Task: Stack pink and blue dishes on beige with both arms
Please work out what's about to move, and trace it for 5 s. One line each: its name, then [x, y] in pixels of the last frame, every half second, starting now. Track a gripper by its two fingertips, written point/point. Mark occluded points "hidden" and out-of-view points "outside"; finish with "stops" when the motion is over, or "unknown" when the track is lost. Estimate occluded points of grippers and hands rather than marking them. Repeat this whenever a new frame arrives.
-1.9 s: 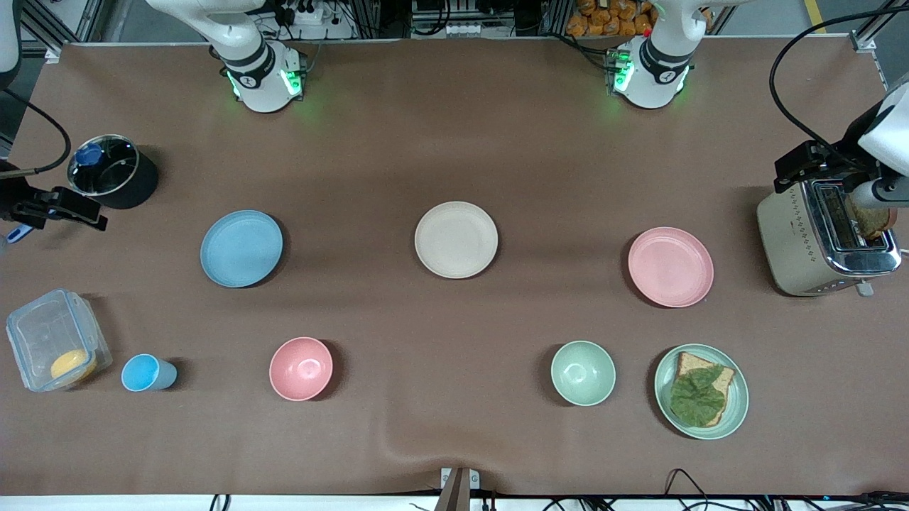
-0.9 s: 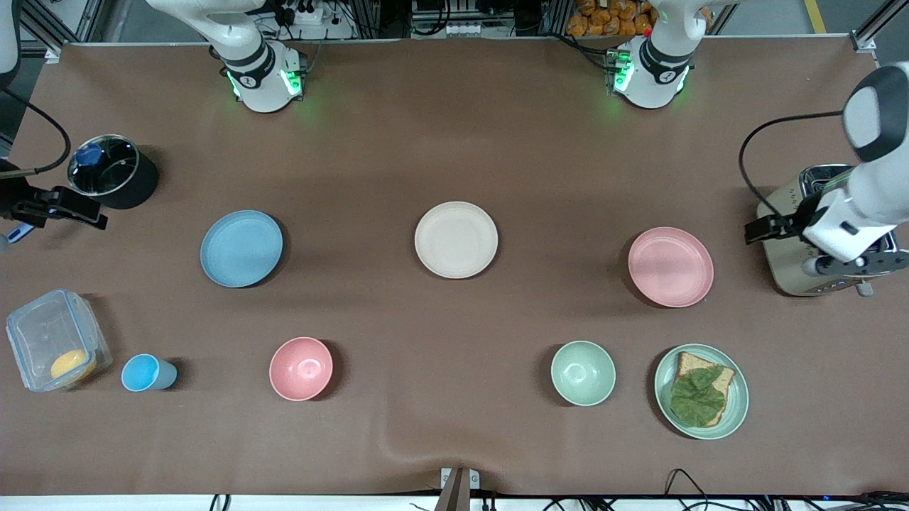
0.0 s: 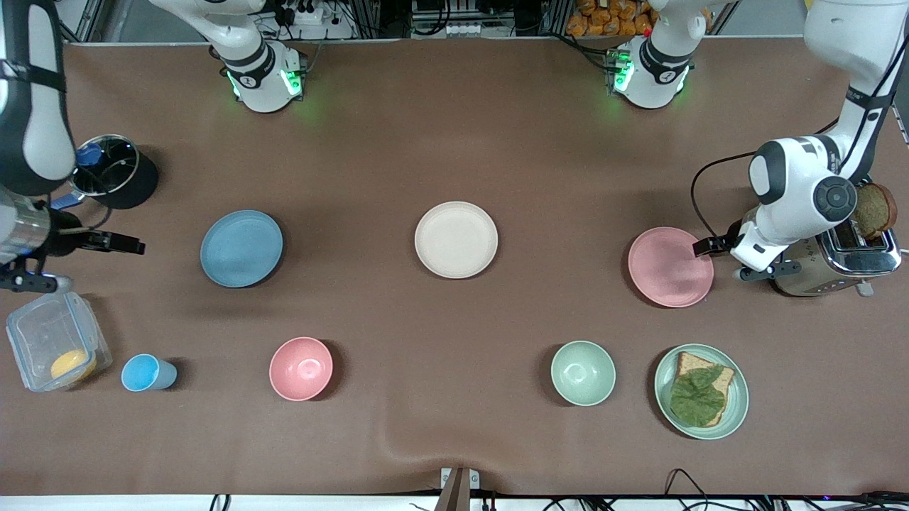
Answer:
pink plate: [670, 267] [671, 267] [673, 264] [658, 265] [585, 252] [506, 233] [473, 232] [460, 232] stops
blue plate: [241, 248] [241, 248] [241, 248] [243, 248] [247, 248] [246, 251] [243, 251] [254, 249] [263, 248] [269, 249] [275, 250]
robot's left gripper: [697, 254]/[733, 249] [693, 255]/[721, 250] [702, 256]/[710, 255] [704, 261]/[706, 260] [621, 250]/[623, 250] [541, 231]/[543, 231] [506, 230]/[508, 231] [496, 231]/[498, 231] stops
robot's right gripper: [101, 245]/[143, 250] [152, 261]/[188, 260] [177, 266]/[211, 262] [192, 265]/[222, 260] [211, 259]/[215, 258] [204, 259]/[205, 259] [197, 260]/[198, 260] [211, 253]/[212, 253] [222, 252]/[223, 252] [223, 253]/[224, 253] [234, 252]/[235, 252]

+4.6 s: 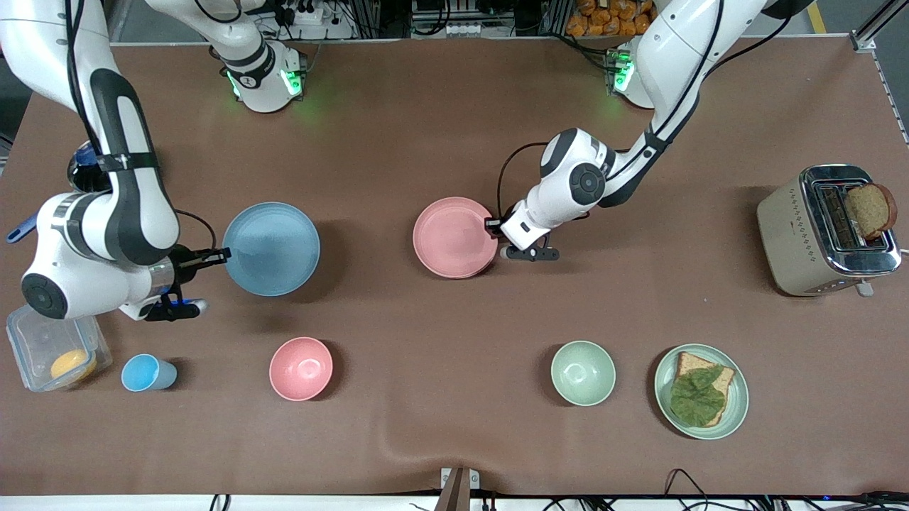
blue plate: [271, 250] [276, 250] [282, 251] [313, 243] [349, 233] [400, 224] [437, 226] [457, 231] [465, 236] stops
robot's left gripper: [492, 236]/[494, 236] [489, 235]/[492, 235] [479, 238]/[504, 240] [482, 236]/[517, 240] [595, 244]/[641, 244] [695, 227]/[748, 220] [740, 210]/[802, 207] [760, 208]/[824, 205] stops
robot's right gripper: [227, 252]/[228, 252] [236, 251]/[237, 251] [237, 252]/[238, 252] [247, 252]/[247, 251] [297, 236]/[298, 236] [358, 220]/[359, 220] [404, 226]/[405, 226] [419, 230]/[420, 230] [425, 231]/[427, 231] [402, 236]/[429, 235] [317, 256]/[354, 261]

